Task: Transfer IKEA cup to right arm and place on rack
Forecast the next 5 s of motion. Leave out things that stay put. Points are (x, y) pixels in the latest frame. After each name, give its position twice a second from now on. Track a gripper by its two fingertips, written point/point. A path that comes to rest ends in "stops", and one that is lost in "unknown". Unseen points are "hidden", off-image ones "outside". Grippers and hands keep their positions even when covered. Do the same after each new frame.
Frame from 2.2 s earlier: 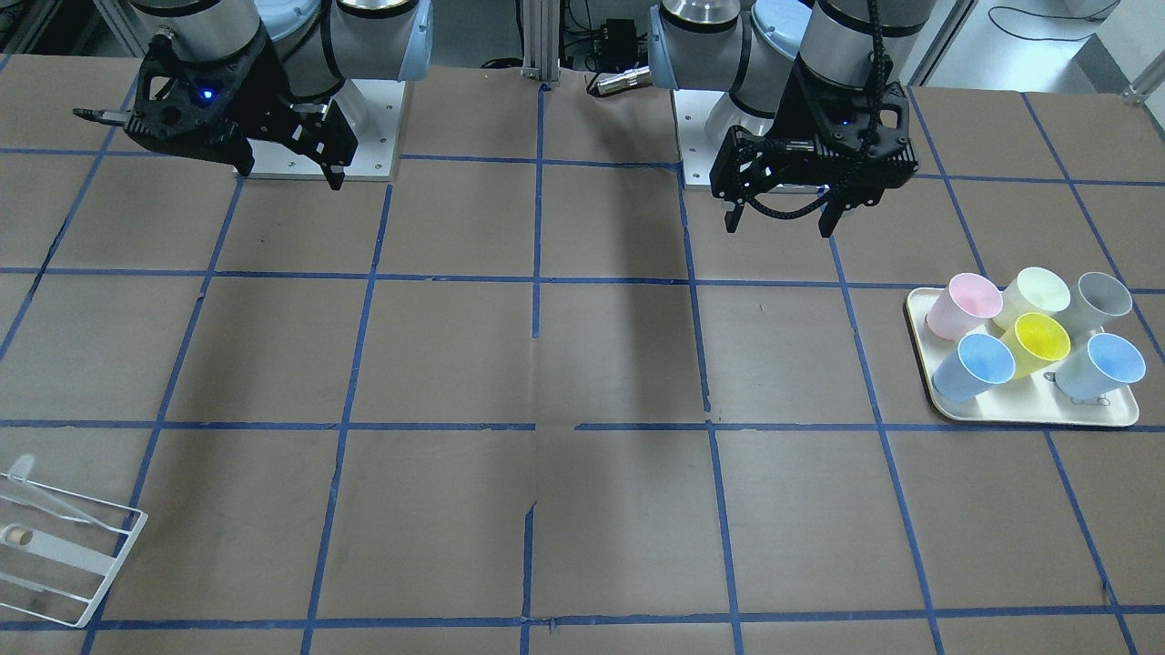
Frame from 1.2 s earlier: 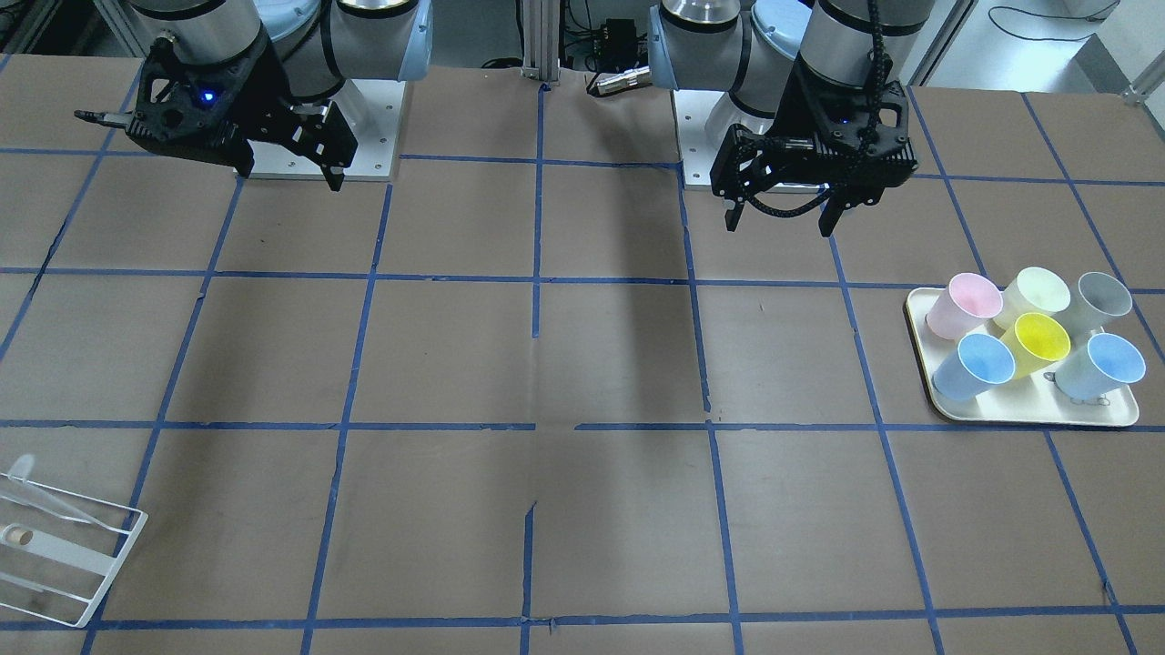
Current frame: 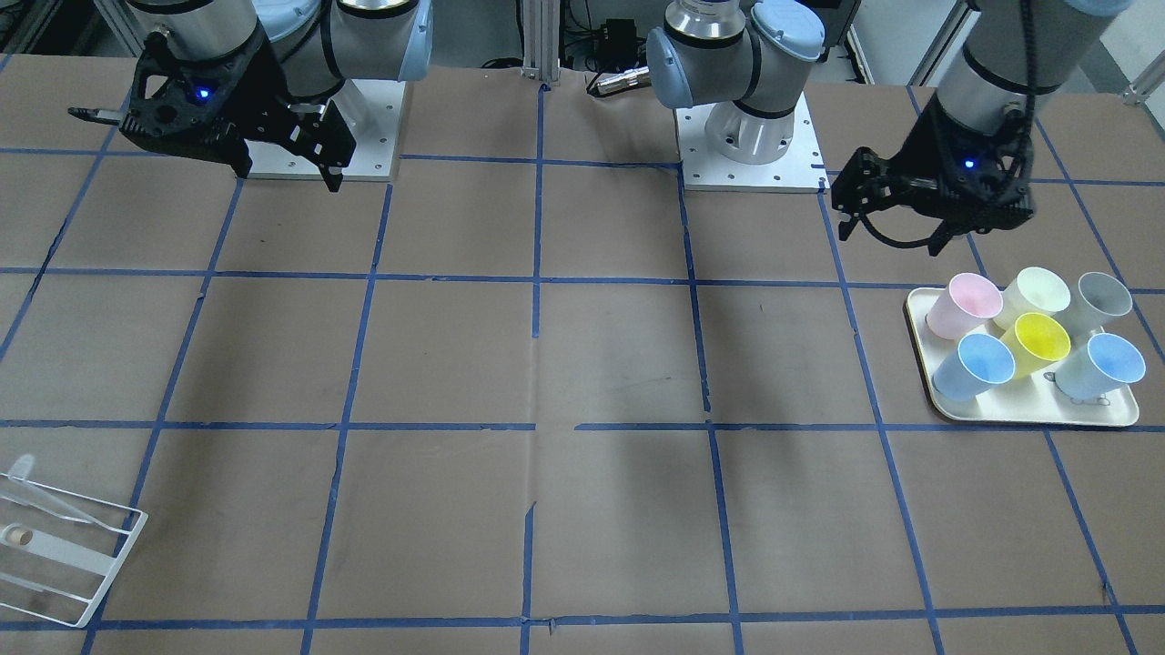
light blue cup: (972, 368) (972, 368) (972, 368) (972, 368) (972, 368) (972, 367) (972, 358) (972, 349) (964, 334) (880, 279) (770, 240)
robot's left gripper: (921, 251)/(840, 237) (1000, 281)/(925, 256) (1036, 336)/(972, 293) (1040, 376)/(989, 326) (1049, 398)/(997, 349) (1033, 409)/(983, 363) (1019, 407)/(982, 373) (1002, 388)/(1000, 387) (993, 356)/(991, 354) (897, 296)/(896, 295) (784, 257)/(783, 256)
robot's right gripper: (334, 185)/(252, 172) (333, 186)/(252, 173) (337, 190)/(256, 178) (337, 191)/(257, 178) (336, 192)/(255, 179) (328, 202)/(247, 189) (326, 203)/(245, 191) (327, 204)/(246, 191) (400, 192)/(328, 196) (485, 143)/(428, 179) (504, 113)/(478, 169)

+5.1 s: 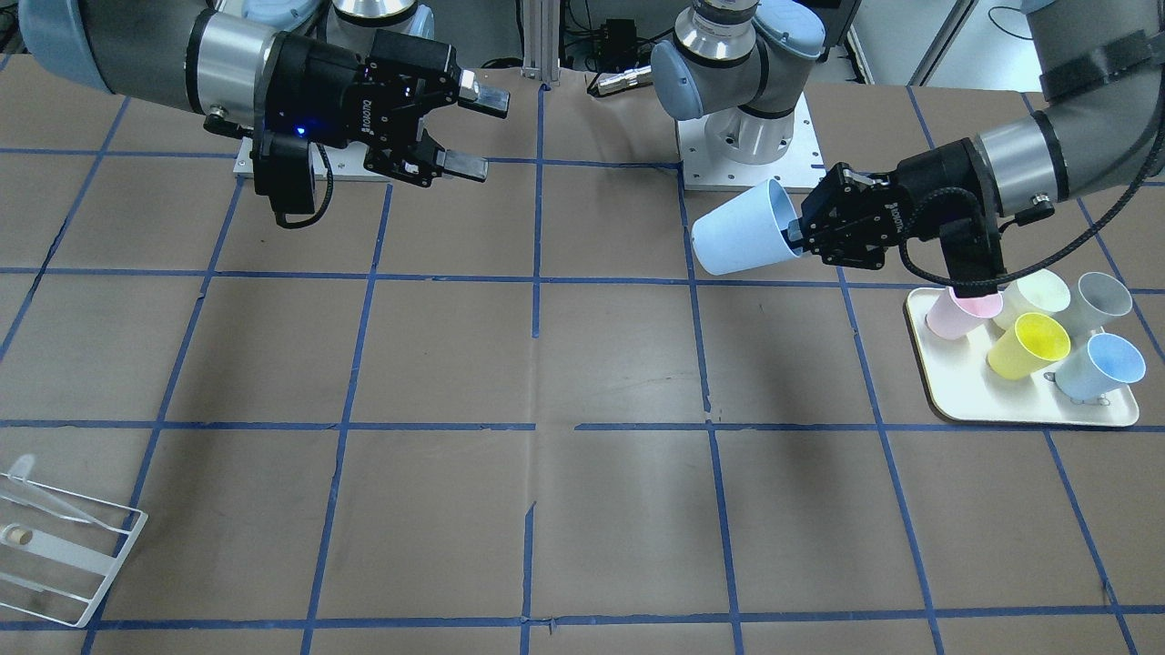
light blue cup: (745, 231) (675, 194) (606, 158) (572, 139) (556, 130) (539, 121) (534, 115) (518, 114) (490, 125) (438, 204) (343, 249)
robot's left gripper: (763, 250)/(762, 248) (679, 212)/(679, 210) (607, 179)/(607, 177) (569, 163)/(569, 161) (557, 155)/(557, 154) (547, 150)/(547, 148) (548, 155)/(546, 133) (589, 170)/(577, 105) (679, 186)/(638, 133) (744, 212)/(677, 184) (773, 234)/(693, 215)
robot's right gripper: (506, 110)/(488, 168) (504, 104)/(510, 163) (502, 97)/(513, 157) (501, 97)/(514, 154) (503, 110)/(516, 161) (510, 108)/(521, 150) (513, 107)/(524, 141) (508, 107)/(519, 141) (459, 116)/(478, 149) (420, 195)/(424, 215) (355, 263)/(336, 266)

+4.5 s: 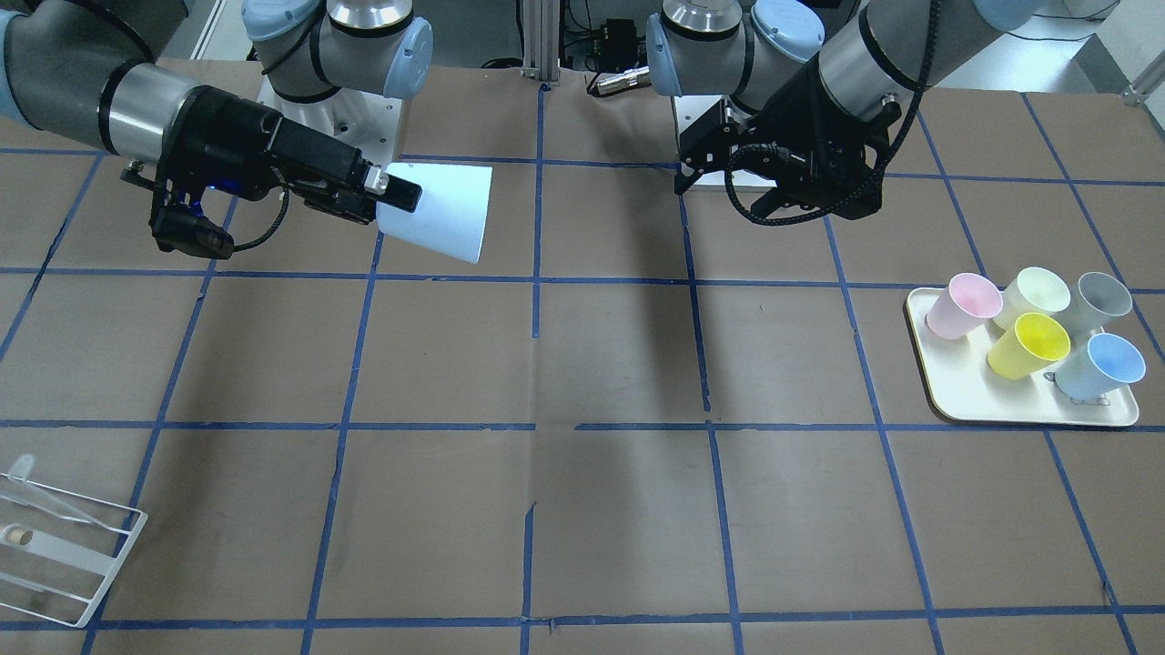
light blue cup: (435, 209) (337, 252) (238, 294) (142, 337) (76, 391) (45, 425) (35, 448) (29, 466) (34, 473) (40, 480) (49, 483)
robot's left gripper: (747, 214)/(678, 187) (774, 235)/(694, 216) (803, 251)/(717, 237) (819, 247)/(733, 242) (827, 243)/(741, 244) (824, 242)/(738, 243) (822, 244)/(736, 243) (821, 246)/(736, 245) (820, 247)/(735, 247) (819, 253)/(735, 253) (811, 259)/(727, 257)
robot's right gripper: (418, 201)/(421, 219) (350, 266)/(329, 269) (266, 289)/(224, 287) (166, 324)/(104, 324) (93, 379)/(22, 383) (65, 414)/outside (36, 437)/outside (44, 448)/outside (54, 457)/outside (58, 469)/outside (65, 464)/outside

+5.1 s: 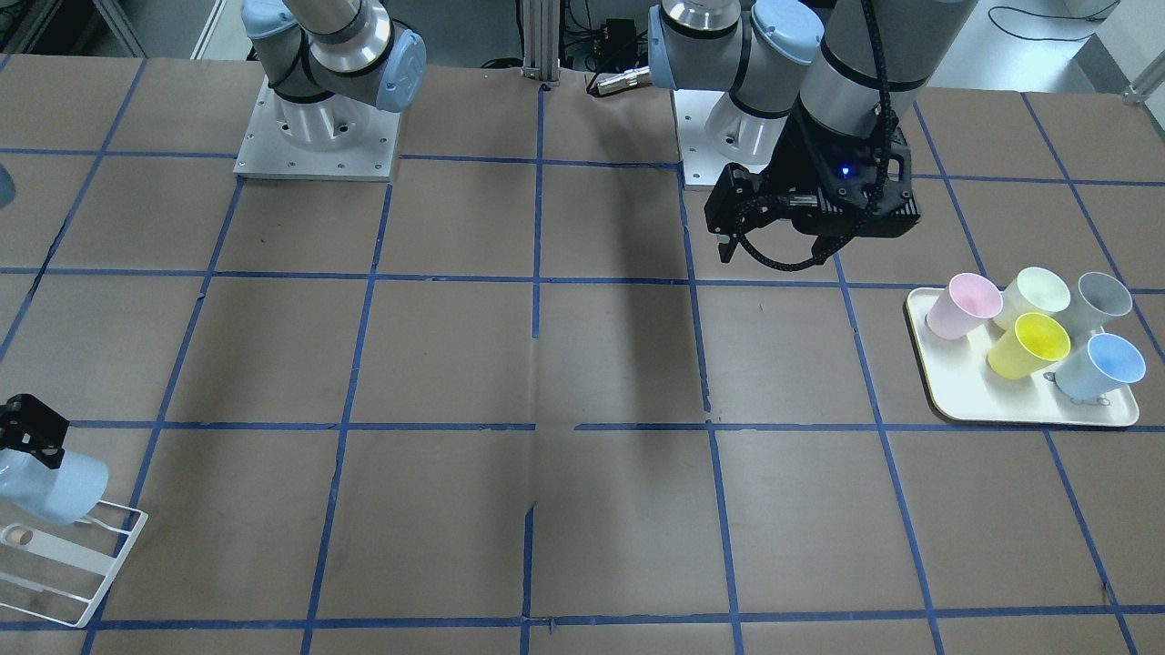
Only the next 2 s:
robot's right gripper: (61, 457)/outside (77, 345)/outside (215, 219)/(122, 222) (316, 172)/(228, 177) (331, 161)/(246, 165)

